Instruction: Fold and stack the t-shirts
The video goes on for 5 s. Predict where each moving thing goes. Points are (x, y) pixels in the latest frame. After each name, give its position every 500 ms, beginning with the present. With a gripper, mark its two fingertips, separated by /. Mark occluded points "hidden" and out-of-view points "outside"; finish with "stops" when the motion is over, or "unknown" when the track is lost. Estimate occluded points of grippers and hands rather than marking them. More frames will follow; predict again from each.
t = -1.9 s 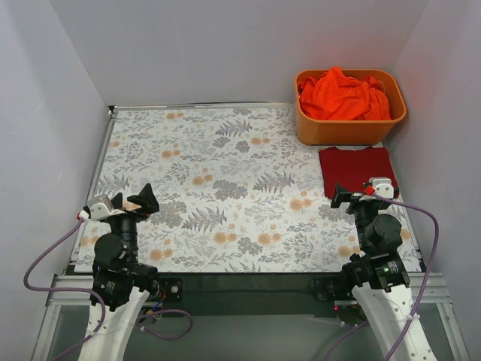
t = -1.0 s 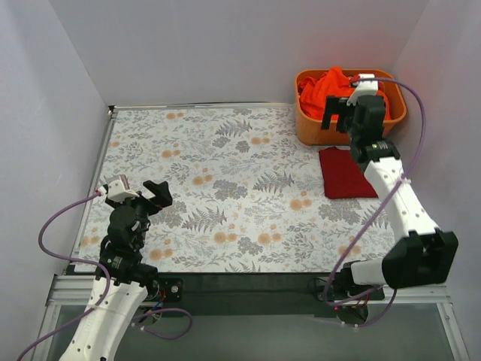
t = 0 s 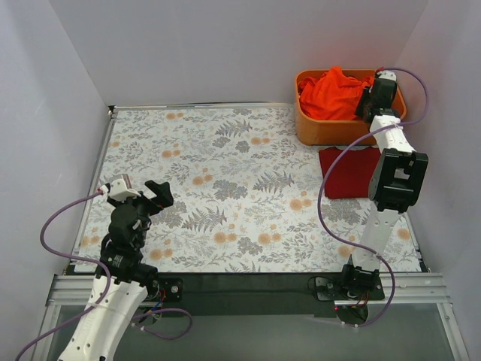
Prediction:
orange t-shirt: (344, 96) (342, 94) (288, 111) (249, 134) (247, 148) (250, 153) (252, 151) (254, 150) (254, 149) (290, 134) (318, 119)
black t-shirt: hidden hidden (275, 147) (233, 162) (237, 169) (247, 172) (251, 175) (254, 177) (255, 179) (253, 188) (249, 193)
robot's left gripper: (142, 191)/(168, 181) (143, 191)/(169, 182) (143, 190)/(168, 181) (143, 190)/(168, 181) (183, 191)/(203, 187) (202, 189)/(219, 185) (226, 202)/(243, 202) (245, 192)/(261, 194) (256, 188)/(259, 188) (213, 193)/(215, 193) (180, 180)/(183, 179)
robot's right gripper: (360, 109)/(368, 111) (363, 99)/(363, 99) (284, 65)/(285, 65) (256, 71)/(257, 71) (257, 122)/(258, 121) (256, 119)/(256, 118) (256, 112)/(257, 111) (254, 111)/(255, 110) (257, 108)/(258, 107) (306, 78)/(308, 77) (346, 62)/(347, 62)

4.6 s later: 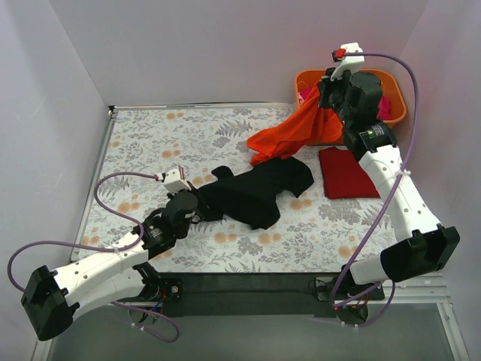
orange t-shirt: (304, 129) (323, 116) (342, 102) (347, 97) (340, 98) stops
black t-shirt: (252, 192) (248, 193) (245, 195) (243, 196) (243, 196) (243, 196) (243, 196) (243, 196) (242, 196) (238, 196) (228, 188)
robot's left gripper: (201, 191)/(204, 190) (169, 175)/(171, 174) (163, 188)/(175, 184) (160, 188)/(182, 182) (159, 186)/(181, 180) (161, 187)/(182, 181) (162, 188)/(183, 182) (162, 187)/(184, 182) (171, 193)/(191, 186) (180, 200)/(195, 194) (182, 159)/(198, 151)
robot's right gripper: (320, 82)/(321, 81) (378, 23)/(379, 23) (402, 10)/(403, 10) (357, 103)/(372, 107) (384, 111)/(397, 118) (363, 105)/(373, 109) (342, 106)/(352, 109) (312, 97)/(327, 96) (284, 190)/(296, 188) (282, 209)/(294, 206) (251, 233)/(260, 227)

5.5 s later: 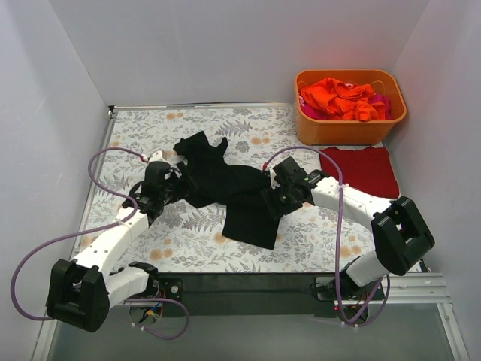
black t-shirt: (230, 190) (230, 190) (230, 190) (231, 170) (232, 137) (222, 129) (228, 118) (234, 112) (233, 159) (232, 183) (232, 186)
robot's left gripper: (178, 191)/(197, 182) (188, 207)/(204, 201) (196, 203)/(202, 201) (191, 188)/(193, 188) (153, 108)/(155, 107) (120, 79)/(124, 77) (138, 69)/(141, 67) (115, 51)/(118, 49) (149, 184)/(151, 182) (150, 210)/(154, 206) (140, 198)/(156, 180)
robot's right gripper: (270, 218)/(282, 212) (267, 218)/(280, 212) (268, 219)/(279, 214) (279, 210)/(280, 210) (305, 117)/(306, 117) (326, 88)/(327, 87) (305, 45)/(307, 45) (333, 34)/(334, 33) (298, 174)/(299, 173) (298, 229)/(305, 228) (295, 202)/(306, 200)

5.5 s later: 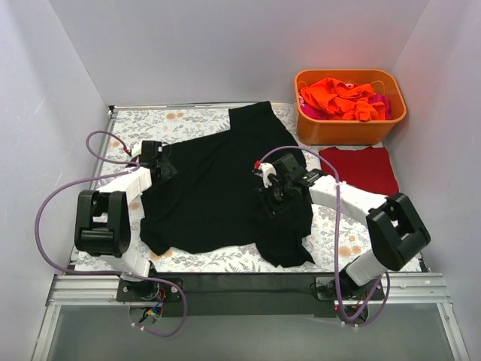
black t-shirt: (232, 190) (219, 189) (214, 189) stops
robot's left gripper: (155, 186)/(169, 174) (139, 169)/(152, 158) (136, 163)/(152, 149) (207, 170)/(231, 168) (279, 228)/(294, 243) (273, 238)/(280, 247) (254, 209)/(258, 211) (220, 203)/(232, 200) (209, 192)/(229, 186) (178, 193)/(198, 186) (176, 202)/(195, 195)
robot's right gripper: (258, 219)/(265, 214) (236, 239)/(243, 233) (219, 238)/(227, 229) (285, 196)/(298, 195) (306, 186)/(324, 191) (312, 190)/(330, 196) (306, 191)/(323, 197) (299, 196)/(314, 200) (275, 194)/(287, 198) (266, 197)/(277, 202) (269, 200)/(276, 204)

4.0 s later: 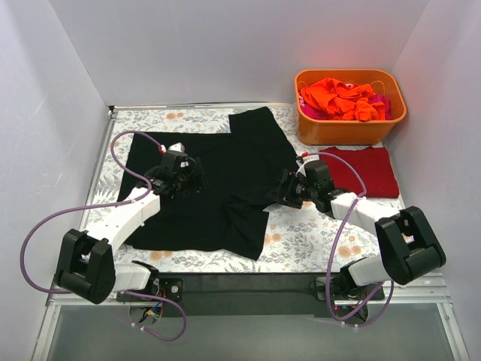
black t-shirt: (210, 185) (210, 185) (212, 186) (216, 187) (220, 189) (221, 190) (221, 186) (221, 178) stops
robot's left gripper: (190, 191)/(210, 184) (175, 199)/(195, 192) (176, 204)/(195, 198) (176, 204)/(195, 198) (175, 205)/(194, 199) (172, 198)/(191, 190) (168, 191)/(185, 181) (169, 173)/(185, 162) (143, 180)/(159, 163) (118, 221)/(128, 201) (116, 231)/(125, 210)
robot's right gripper: (266, 196)/(278, 200) (268, 199)/(277, 205) (275, 201)/(276, 202) (309, 206)/(309, 206) (320, 209)/(326, 211) (300, 186)/(309, 187) (286, 182)/(295, 182) (283, 160)/(293, 159) (276, 167)/(293, 163) (271, 220)/(281, 215) (277, 237)/(287, 233)

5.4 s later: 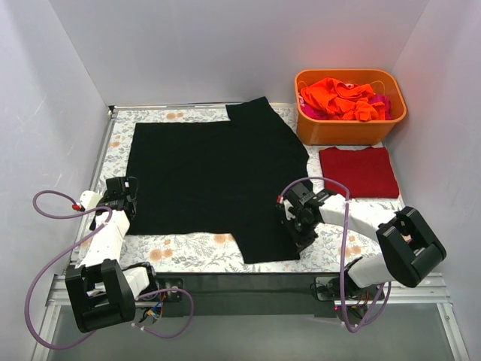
robot's left gripper: (116, 232)/(124, 211) (116, 233)/(124, 212) (116, 245)/(122, 224) (118, 248)/(123, 228) (118, 233)/(121, 225) (119, 229)/(120, 224) stops
robot's right gripper: (294, 254)/(296, 253) (284, 252)/(291, 248) (285, 215)/(304, 213) (290, 204)/(307, 204) (295, 199)/(311, 200) (295, 199)/(308, 200) (291, 205)/(304, 207) (286, 237)/(299, 236) (286, 247)/(299, 243) (289, 250)/(292, 248) (290, 236)/(291, 236)

